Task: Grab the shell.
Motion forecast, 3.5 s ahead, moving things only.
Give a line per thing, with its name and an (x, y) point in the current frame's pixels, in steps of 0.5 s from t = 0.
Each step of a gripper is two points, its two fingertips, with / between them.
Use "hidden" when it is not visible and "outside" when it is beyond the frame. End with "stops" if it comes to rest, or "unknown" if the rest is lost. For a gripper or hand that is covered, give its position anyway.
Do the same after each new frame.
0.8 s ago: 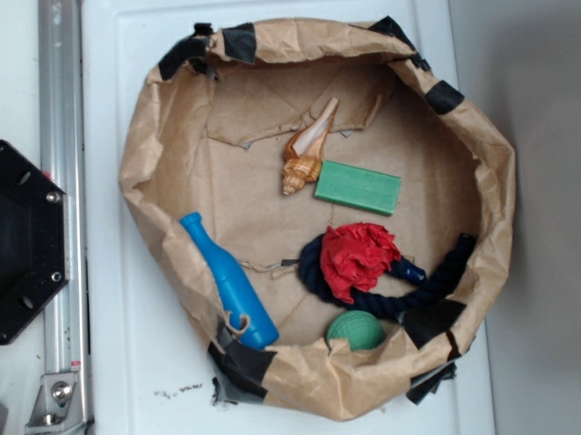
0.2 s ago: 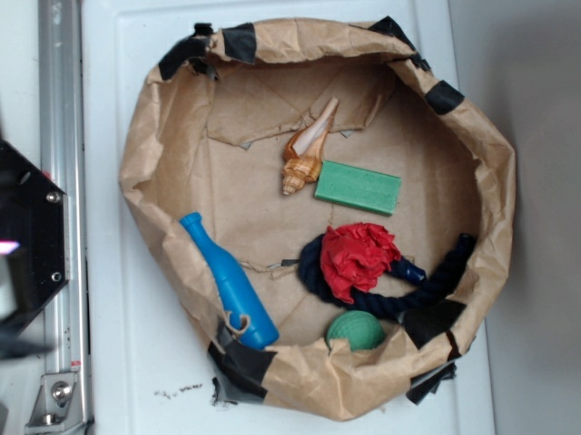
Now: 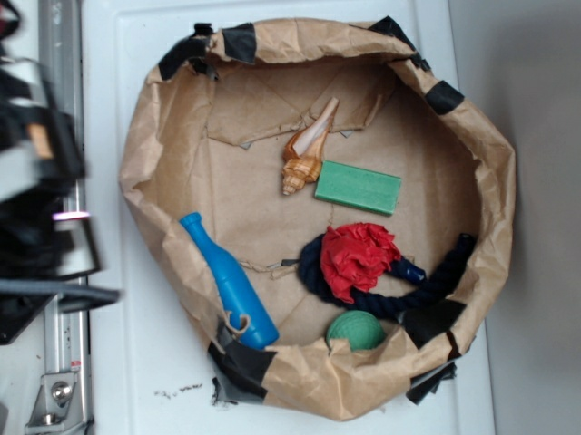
green rectangular block: (358, 188) (358, 188) (358, 188) (358, 188) (369, 195) (374, 191) stops
crumpled red paper: (357, 257) (357, 257) (357, 257) (357, 257) (368, 251) (381, 241) (379, 247) (378, 250)
black robot gripper: (36, 122)/(36, 208) (145, 117)/(145, 198) (223, 115)/(223, 190) (255, 119)/(255, 186) (310, 129)/(310, 187) (318, 131)/(318, 167) (311, 130)/(311, 162) (298, 131)/(298, 165)

